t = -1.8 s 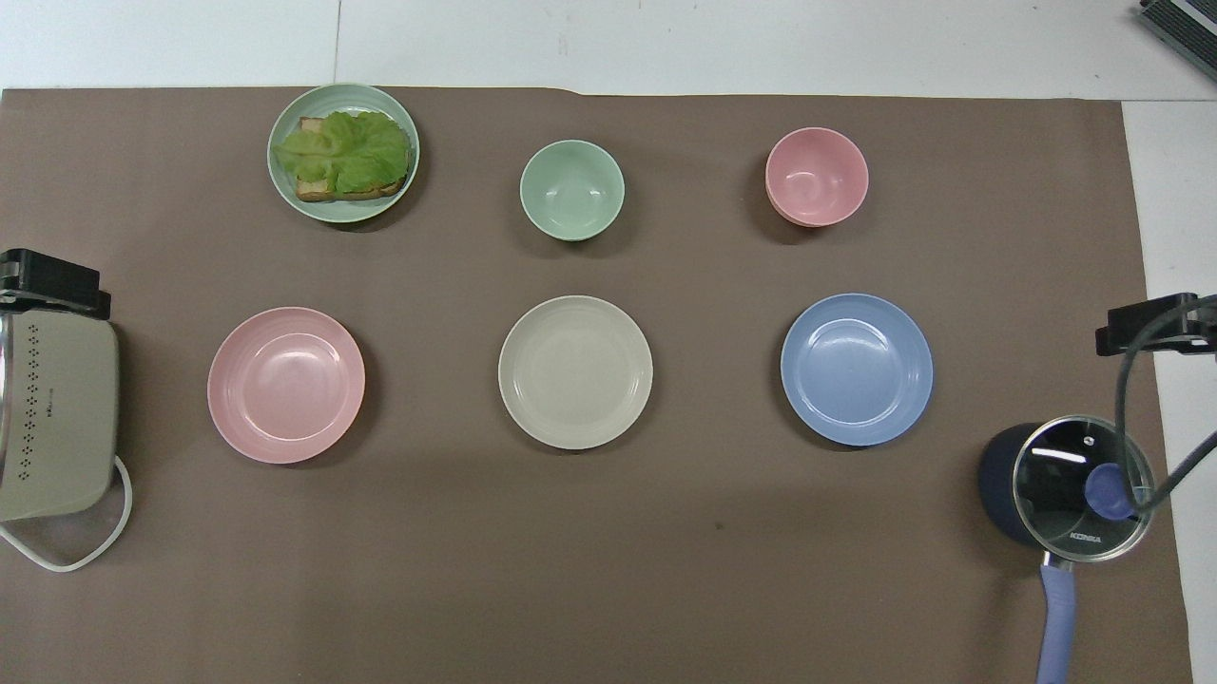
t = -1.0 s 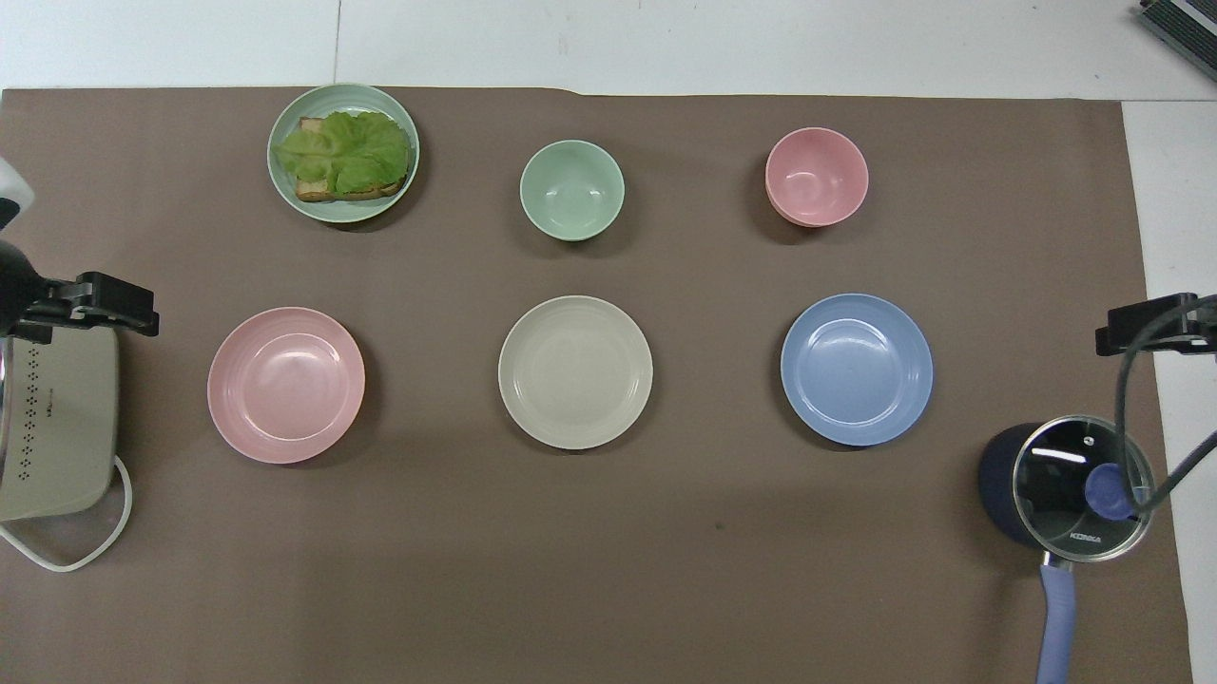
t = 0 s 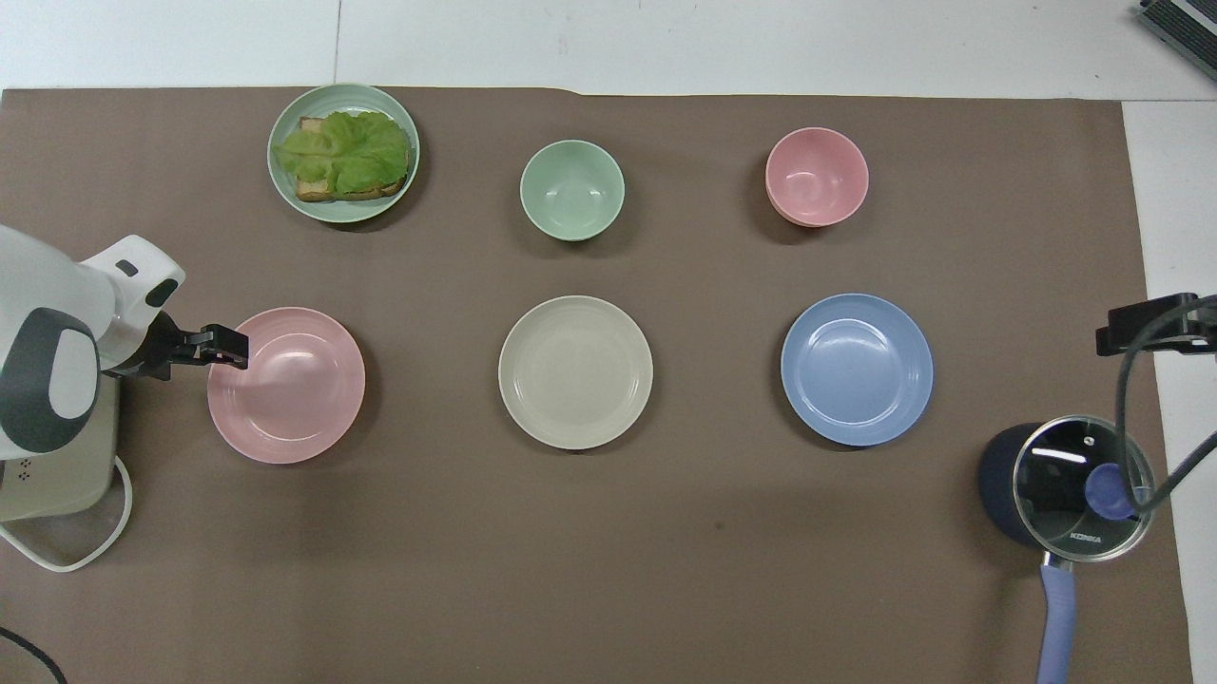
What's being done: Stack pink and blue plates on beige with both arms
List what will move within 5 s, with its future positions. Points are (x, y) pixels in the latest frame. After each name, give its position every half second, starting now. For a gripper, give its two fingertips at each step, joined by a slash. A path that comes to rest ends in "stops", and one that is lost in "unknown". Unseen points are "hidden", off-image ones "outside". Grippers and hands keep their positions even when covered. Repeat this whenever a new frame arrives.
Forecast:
pink plate: (285, 384) (285, 384) (285, 384) (287, 380) (387, 335) (492, 340) (556, 351) (574, 365) stops
robot's left gripper: (242, 359)/(170, 370) (244, 381)/(187, 392) (218, 389)/(214, 390) (195, 381)/(191, 382) (302, 356)/(299, 357) (428, 360)/(425, 361) (488, 381)/(485, 383) (506, 390)/(503, 392) (511, 391)/(508, 392) (523, 376)/(480, 397) (477, 343)/(409, 370)

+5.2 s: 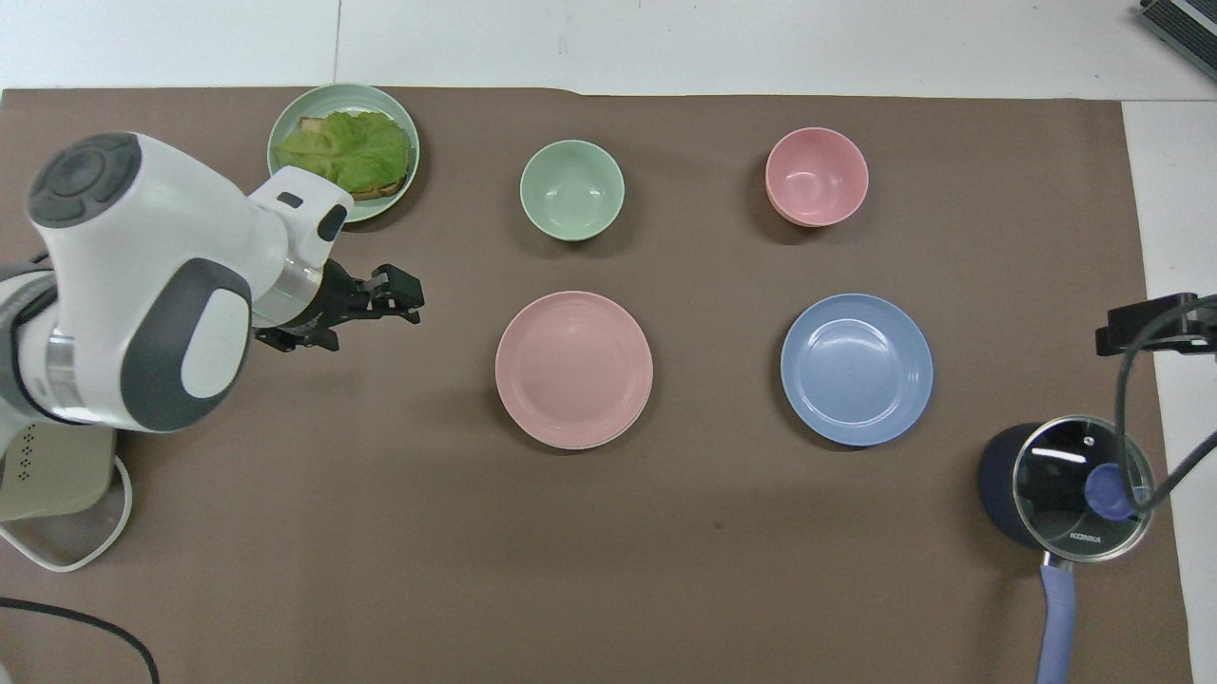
robot's left gripper: (421, 316)/(349, 342) (297, 270)/(210, 294) (197, 276)/(99, 291) (141, 279)/(38, 292) stops
robot's right gripper: outside/(1107, 343) outside/(1107, 343) outside/(1107, 343) outside/(1107, 343) outside/(1107, 343) outside/(1107, 343) outside/(1107, 343) (1183, 336)/(1075, 329) (1009, 325)/(931, 325) (953, 346)/(888, 349) (934, 359)/(899, 360)

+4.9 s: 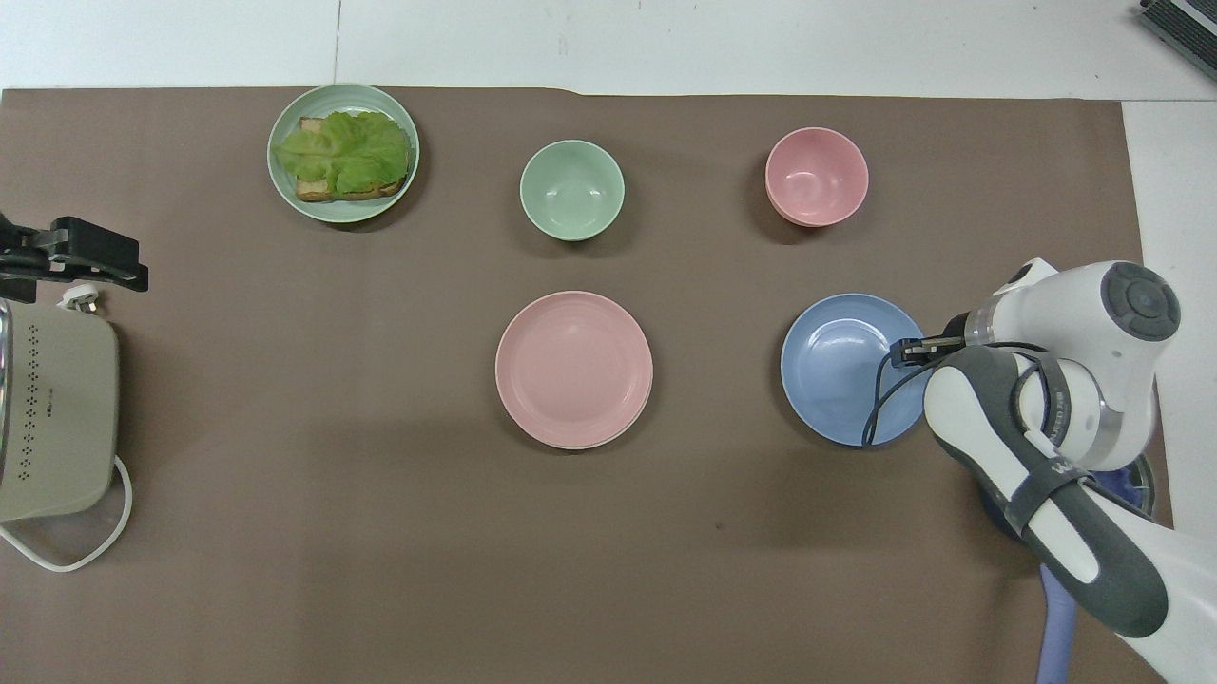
blue plate: (856, 369) (849, 367) (813, 340) (691, 341) (613, 350) (590, 362) (581, 372) stops
robot's right gripper: (940, 358)/(895, 360) (924, 354)/(918, 354) (910, 322)/(906, 322) (779, 327)/(775, 328) (664, 349)/(660, 350) (666, 358)/(662, 359) (658, 367)/(654, 367) (686, 358)/(637, 357) (828, 287)/(753, 286) (965, 292)/(877, 286) (1092, 309)/(995, 302)

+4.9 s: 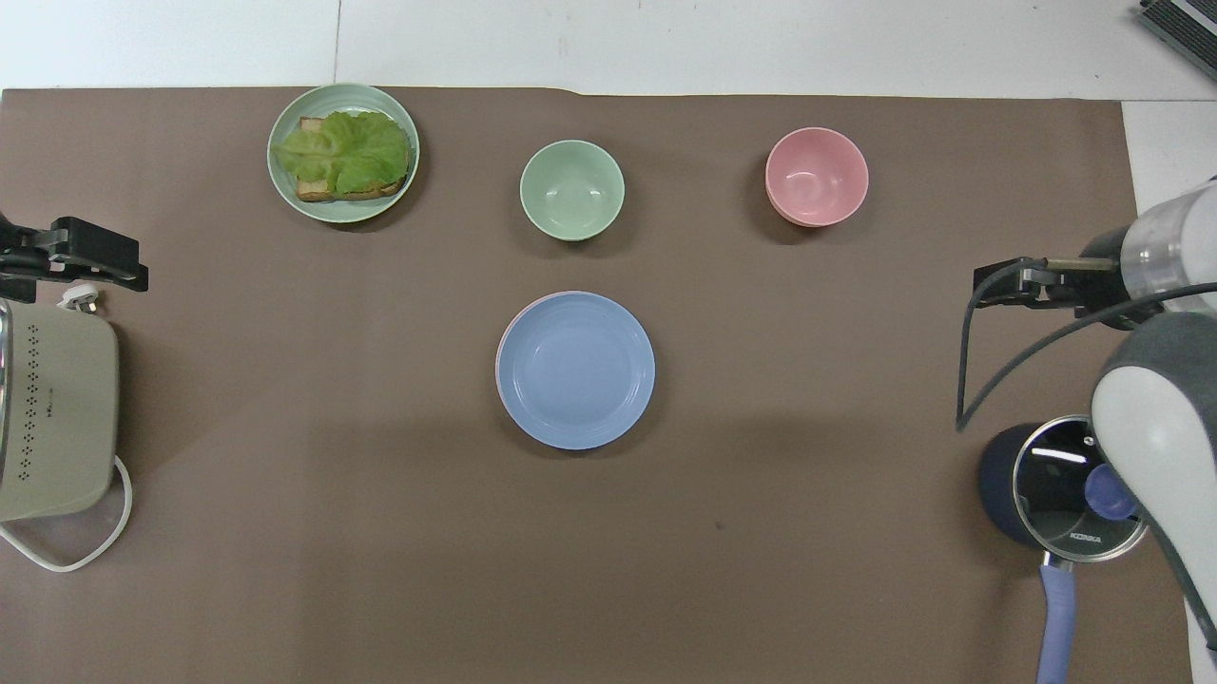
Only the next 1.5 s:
robot's right gripper: (1075, 306)/(979, 297) (1209, 337)/(1094, 331) (1204, 342)/(1090, 339) (1199, 340)/(1085, 343)

